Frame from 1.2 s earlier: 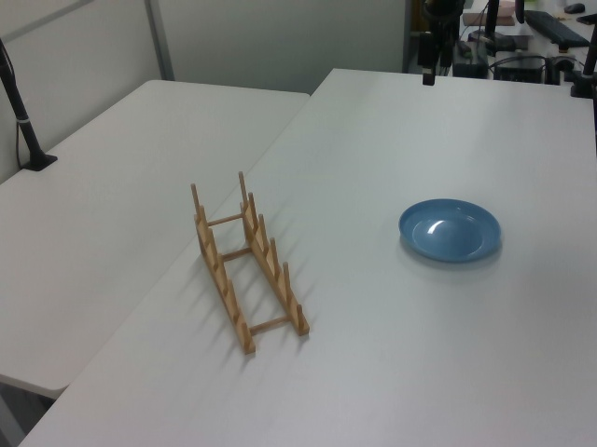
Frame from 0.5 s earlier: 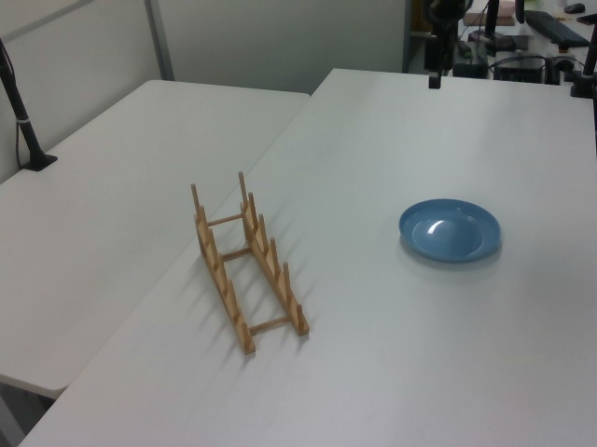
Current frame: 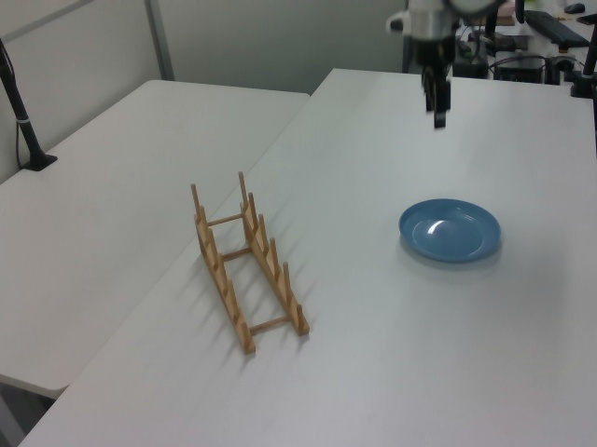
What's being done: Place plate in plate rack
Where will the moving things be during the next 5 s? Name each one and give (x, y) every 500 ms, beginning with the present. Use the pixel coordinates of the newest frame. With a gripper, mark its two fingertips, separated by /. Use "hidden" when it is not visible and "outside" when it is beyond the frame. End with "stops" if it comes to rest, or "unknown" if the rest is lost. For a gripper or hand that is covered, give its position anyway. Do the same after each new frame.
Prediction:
blue plate: (450, 230) (450, 230) (446, 231) (434, 224) (405, 196) (343, 149) (268, 120) (235, 127) (220, 130) (216, 144) (217, 166)
gripper: (432, 110)/(440, 126) (420, 178)/(428, 190) (418, 202)/(425, 213) (417, 204)/(418, 206) (404, 167)/(405, 168) (362, 107)/(361, 108) (298, 87)/(297, 88) (268, 103)/(267, 105) (260, 95)/(259, 96) (256, 114)/(255, 115) (257, 136)/(255, 138)

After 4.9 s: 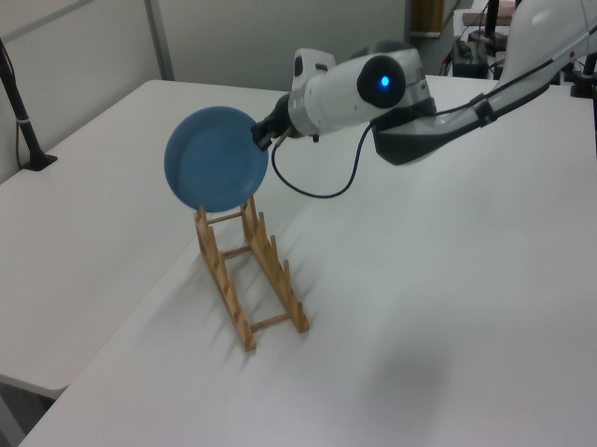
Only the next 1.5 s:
blue plate: (216, 159) (220, 183) stops
gripper: (257, 128)/(255, 130) (261, 134)/(251, 143) (286, 95)/(252, 113) (356, 104)/(336, 123)

